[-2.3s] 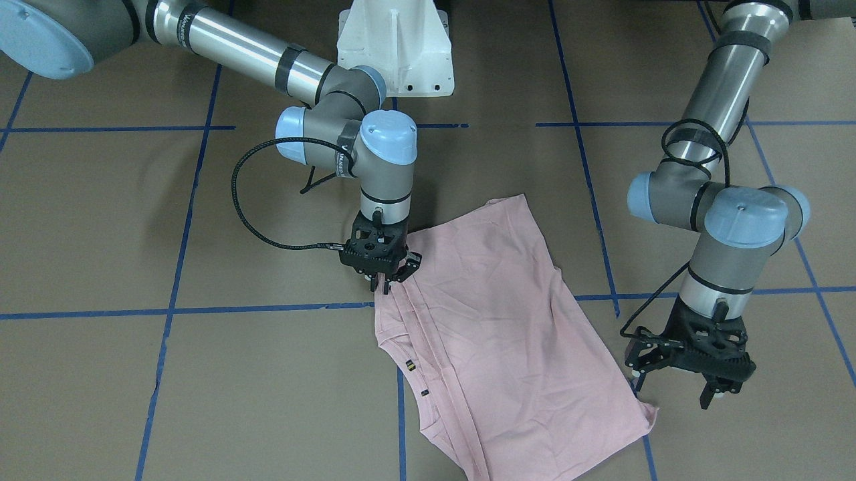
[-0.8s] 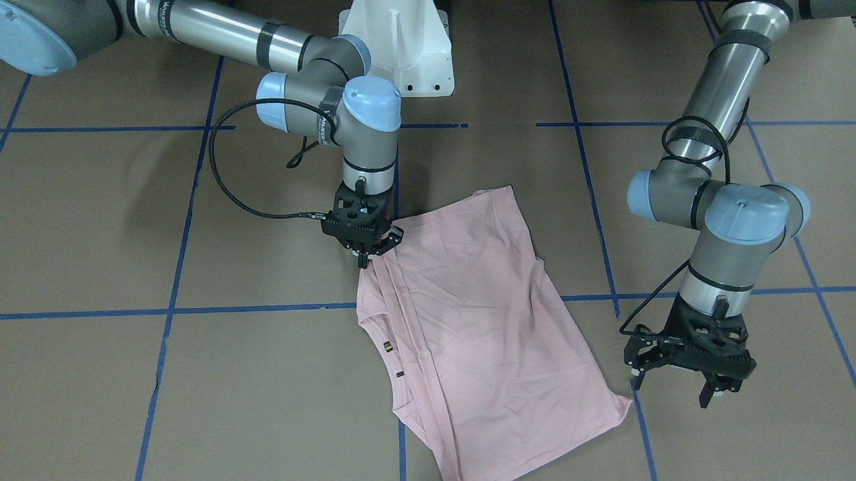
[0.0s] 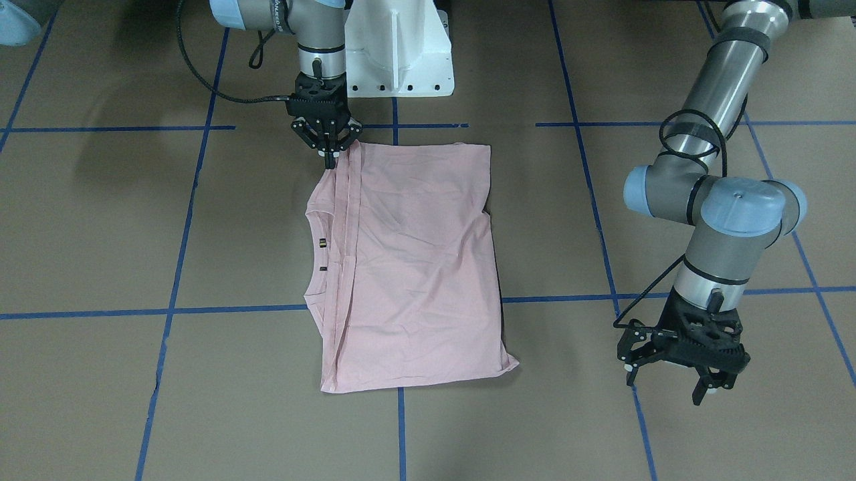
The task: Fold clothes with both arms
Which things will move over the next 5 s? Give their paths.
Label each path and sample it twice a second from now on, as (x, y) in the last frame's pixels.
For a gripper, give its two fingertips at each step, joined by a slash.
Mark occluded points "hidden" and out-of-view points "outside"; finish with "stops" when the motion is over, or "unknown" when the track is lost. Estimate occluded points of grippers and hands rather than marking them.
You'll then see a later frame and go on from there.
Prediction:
robot's left gripper: (692, 402)/(631, 384) (669, 376)/(611, 356) (593, 279)/(546, 261) (537, 182)/(496, 170) (493, 146)/(465, 143) (487, 146)/(467, 144) (490, 149)/(469, 149) (487, 150)/(471, 149) (479, 149)/(479, 149) stops
robot's right gripper: (333, 168)/(331, 168) (335, 162)/(320, 161) (341, 147)/(297, 149) (342, 146)/(298, 148) (342, 146)/(298, 149) (341, 148)/(296, 150) (339, 149)/(295, 151) (338, 149)/(294, 151) (339, 149)/(297, 149) (355, 145)/(321, 140) (353, 153)/(325, 148)

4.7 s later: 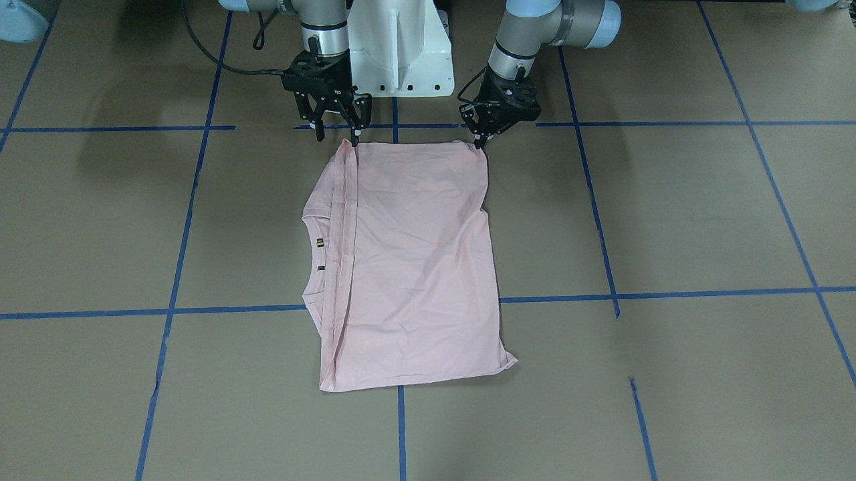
pink t-shirt: (408, 267) (408, 267) (408, 267) (408, 267) (408, 267) (404, 244) (399, 209) (396, 183) (394, 160) (396, 185) (398, 210)
robot's left gripper: (478, 148)/(477, 148) (478, 148)/(478, 148) (478, 148)/(478, 148) (478, 148)/(478, 148) (478, 148)/(478, 148) (477, 145)/(476, 145) (472, 91)/(472, 91) (470, 22)/(469, 22) (463, 56)/(462, 56) (466, 116)/(465, 116) (486, 208)/(484, 208)
robot's right gripper: (353, 149)/(325, 144) (355, 158)/(328, 152) (354, 165)/(328, 159) (354, 165)/(331, 161) (347, 166)/(337, 164) (342, 165)/(340, 164) (331, 121)/(329, 121) (313, 69)/(311, 68) (316, 87)/(314, 87) (323, 150)/(321, 150) (324, 225)/(320, 223)

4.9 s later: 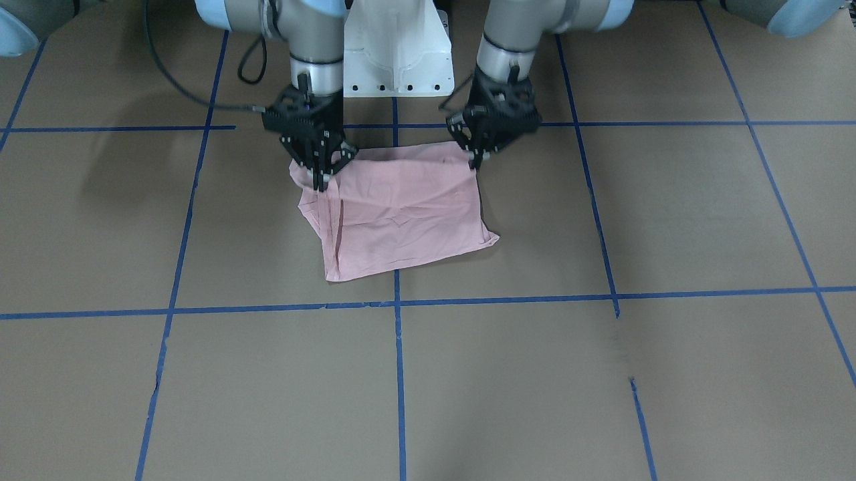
robot's left gripper: (476, 179)/(476, 179) (550, 298)/(521, 295) (582, 280)/(530, 267) (662, 252)/(606, 232) outside/(797, 207) outside outside outside outside outside outside
robot's right gripper: (323, 199)/(320, 199) (320, 321)/(297, 315) (288, 322)/(236, 315) (182, 272)/(120, 275) outside outside outside stops

